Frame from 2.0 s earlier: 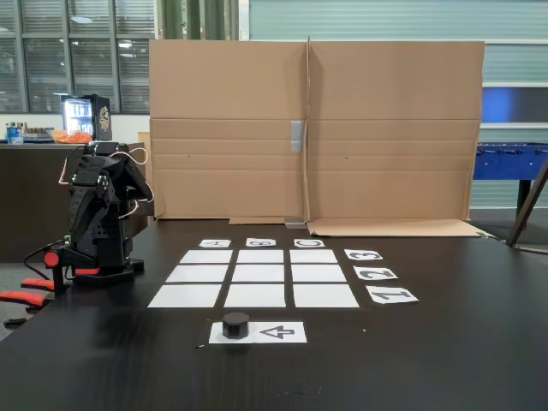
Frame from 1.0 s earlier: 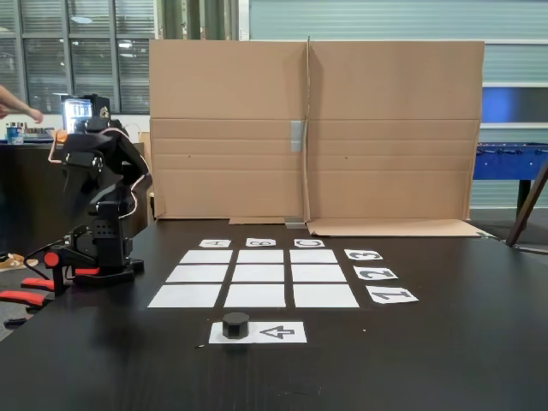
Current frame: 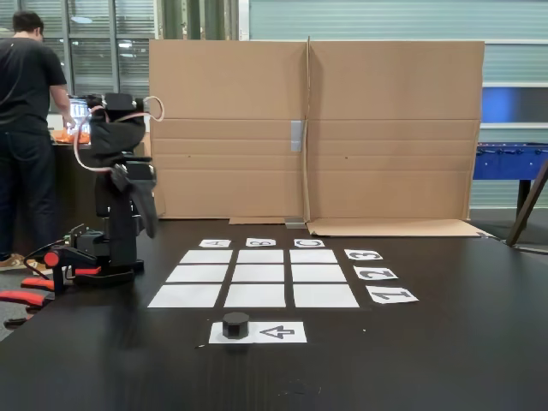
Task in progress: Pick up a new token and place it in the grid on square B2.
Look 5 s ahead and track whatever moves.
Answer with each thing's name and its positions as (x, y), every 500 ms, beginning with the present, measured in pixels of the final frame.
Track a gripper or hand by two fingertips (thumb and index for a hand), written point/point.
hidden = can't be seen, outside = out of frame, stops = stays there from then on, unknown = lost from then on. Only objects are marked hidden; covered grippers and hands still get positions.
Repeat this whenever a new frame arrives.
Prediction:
black cylindrical token: (235, 325) (235, 325) (235, 325) (235, 325) (235, 325) (235, 325) (236, 325) (239, 313) (244, 263) (249, 213) (260, 178)
human hand on the right: (68, 127)/(74, 127) (56, 122)/(60, 123) (56, 115)/(60, 116) (52, 96)/(57, 94) (52, 87)/(56, 84) (45, 106)/(50, 109) (44, 97)/(49, 100) (47, 68)/(51, 65) (56, 81)/(61, 80) (65, 94)/(70, 95) (75, 115)/(79, 118)
gripper: (128, 244)/(150, 243) (171, 278)/(201, 281) (212, 297)/(247, 300) (222, 312)/(258, 316) (226, 324)/(261, 328) (227, 326)/(261, 330) (226, 328)/(253, 332) (229, 329)/(246, 331) (230, 310)/(247, 311) (237, 231)/(253, 221) (258, 183)/(273, 172)

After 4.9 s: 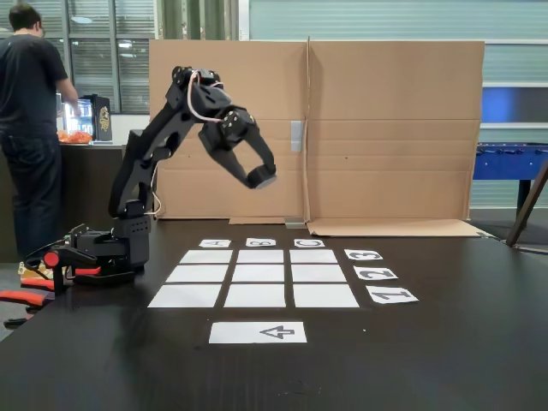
black cylindrical token: (261, 177) (255, 182) (247, 203) (242, 236) (243, 253) (249, 261) (254, 264) stops
human hand on the right: (74, 113)/(79, 116) (76, 124)/(80, 126) (76, 130)/(81, 131) (66, 117)/(70, 119) (59, 104)/(63, 106) (56, 99)/(61, 101) (56, 98)/(61, 100) (58, 98)/(63, 101) (58, 98)/(63, 100) (59, 98)/(64, 100) (60, 113)/(64, 116)
gripper: (255, 189)/(271, 177) (251, 176)/(266, 167) (242, 214)/(257, 209) (235, 245)/(251, 242) (234, 264)/(250, 262) (243, 268)/(258, 266) (248, 269)/(263, 267) (247, 272)/(262, 271) (246, 274)/(262, 273) (246, 274)/(274, 272) (240, 265)/(272, 264)

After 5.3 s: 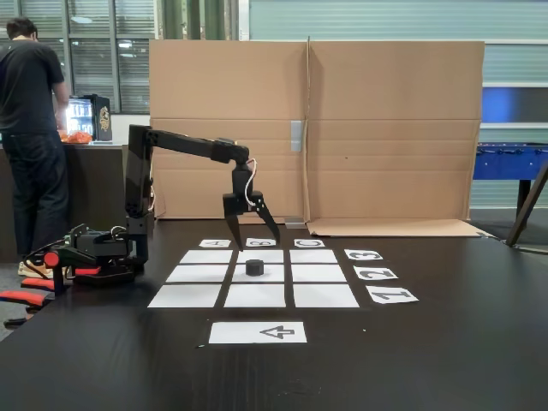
human hand on the right: (60, 128)/(64, 131) (60, 128)/(64, 131) (58, 117)/(63, 121) (57, 117)/(62, 121) (57, 126)/(61, 129) (57, 119)/(61, 121) (63, 124)/(68, 124) (63, 127)/(68, 129) (60, 125)/(65, 128) (55, 100)/(60, 102) (56, 98)/(62, 100)
gripper: (244, 253)/(276, 249) (238, 225)/(270, 217) (220, 184)/(250, 161) (154, 165)/(166, 130) (113, 164)/(112, 138) (85, 168)/(82, 150) (75, 212)/(72, 207) (69, 242)/(69, 241) (73, 263)/(73, 263) (72, 263)/(72, 263) (70, 272)/(70, 272)

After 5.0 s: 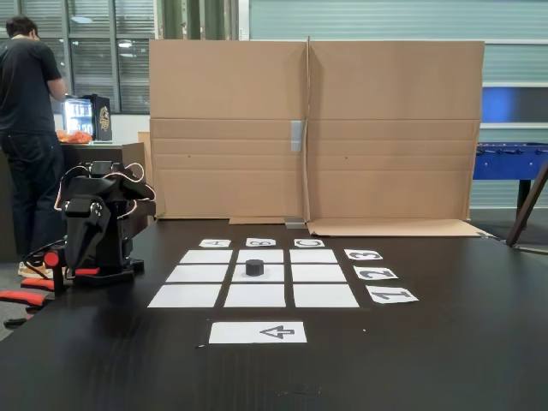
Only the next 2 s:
human hand on the right: (56, 98)/(62, 100) (56, 103)/(61, 106) stops

